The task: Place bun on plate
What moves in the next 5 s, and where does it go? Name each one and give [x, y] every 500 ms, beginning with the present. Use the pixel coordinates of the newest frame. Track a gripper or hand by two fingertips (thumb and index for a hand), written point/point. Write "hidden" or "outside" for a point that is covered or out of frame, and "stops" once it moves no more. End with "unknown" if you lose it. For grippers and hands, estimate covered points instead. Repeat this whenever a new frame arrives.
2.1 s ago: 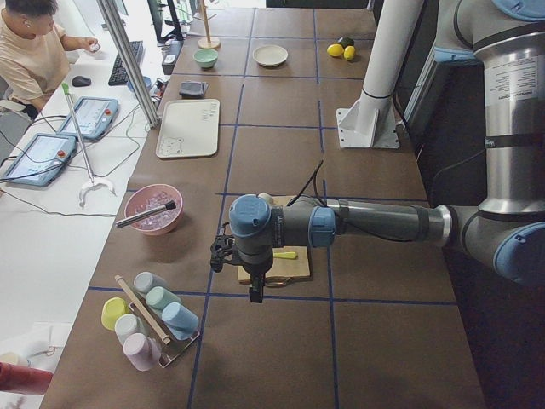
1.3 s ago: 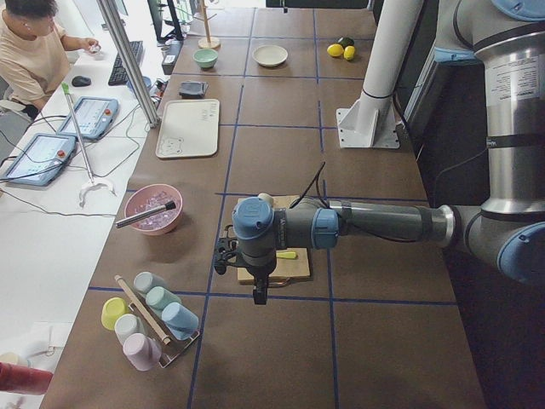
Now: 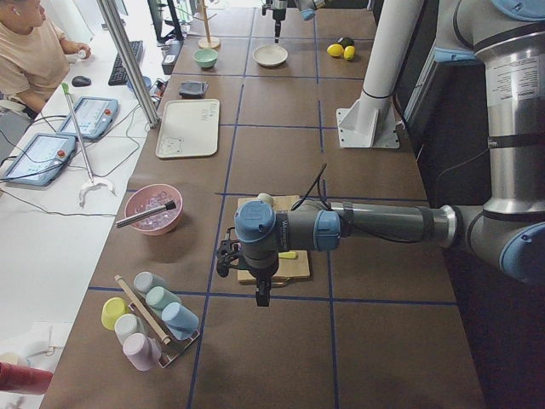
cream round plate: [270, 55] [270, 55] [272, 57] [275, 60] [271, 69] [264, 94] [265, 116] [266, 123] stops
left gripper (near arm): [263, 306]/[263, 302] [264, 306]/[264, 302] [265, 306]/[265, 302] [265, 306]/[265, 302] [265, 306]/[265, 302] [265, 306]/[265, 302] [265, 307]/[265, 303] [263, 305]/[263, 301] [260, 302]/[260, 298] [253, 297]/[254, 293] [242, 284]/[244, 280]
right gripper (far arm): [277, 43]/[277, 41] [277, 49]/[277, 47] [277, 53]/[277, 51] [276, 53]/[276, 51] [271, 60]/[271, 58] [264, 84]/[264, 83] [266, 105]/[266, 103] [265, 102]/[266, 100] [263, 89]/[263, 87] [263, 66]/[263, 64] [268, 37]/[268, 35]
human hand on the right: [83, 54]/[86, 57] [72, 57]/[76, 61] [63, 58]/[68, 62] [62, 58]/[69, 60] [68, 54]/[77, 55] [87, 43]/[94, 41] stops
human hand on the left: outside outside [62, 60]/[67, 65] [61, 61]/[66, 65] [62, 65]/[67, 69] [64, 67]/[68, 73] [64, 70]/[70, 74] [65, 71]/[71, 74] [65, 71]/[71, 75] [66, 71]/[72, 75] [61, 65]/[66, 67]

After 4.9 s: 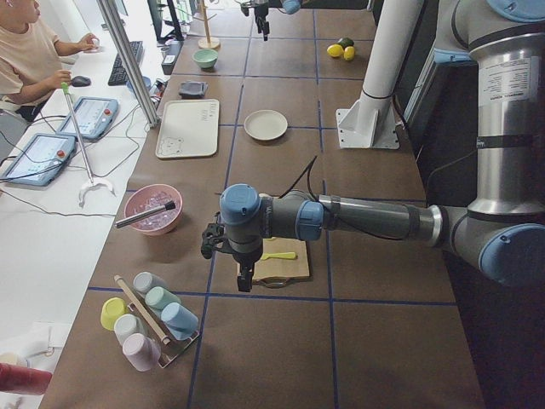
small white bun: hidden hidden hidden hidden [266, 201] [266, 201] [265, 196] [263, 188] [264, 160] [265, 130] [266, 117]
left gripper (near arm): [244, 291]/[245, 287] [239, 266]/[242, 261] [235, 240]/[239, 235] [240, 219]/[244, 215] [256, 204]/[262, 202] [259, 203]/[266, 201] [259, 198]/[267, 197] [257, 190]/[265, 189] [260, 161]/[267, 162] [263, 130]/[269, 131] [262, 121]/[267, 122]
right gripper (far arm): [266, 41]/[266, 38] [274, 29]/[274, 26] [283, 16]/[283, 14] [288, 9]/[288, 8] stops
human hand on the left: [66, 71]/[72, 74] [49, 49]/[53, 48] [32, 28]/[34, 21] [23, 16]/[24, 6] [23, 17]/[25, 8] [21, 15]/[22, 5] stops

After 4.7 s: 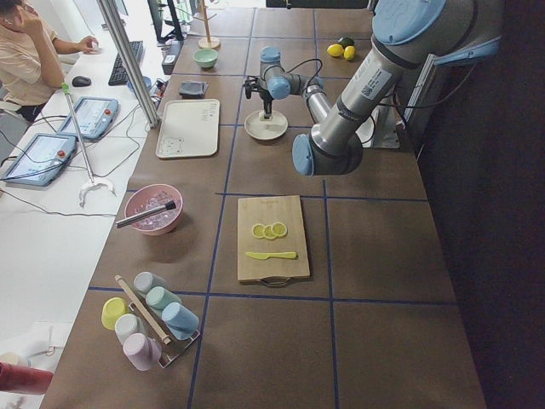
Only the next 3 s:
left gripper (near arm): [265, 117]/[270, 118] [259, 125]/[264, 126] [254, 133]/[258, 133] [241, 161]/[246, 161] [220, 217]/[225, 215] [220, 271]/[224, 267] [248, 320]/[250, 314]

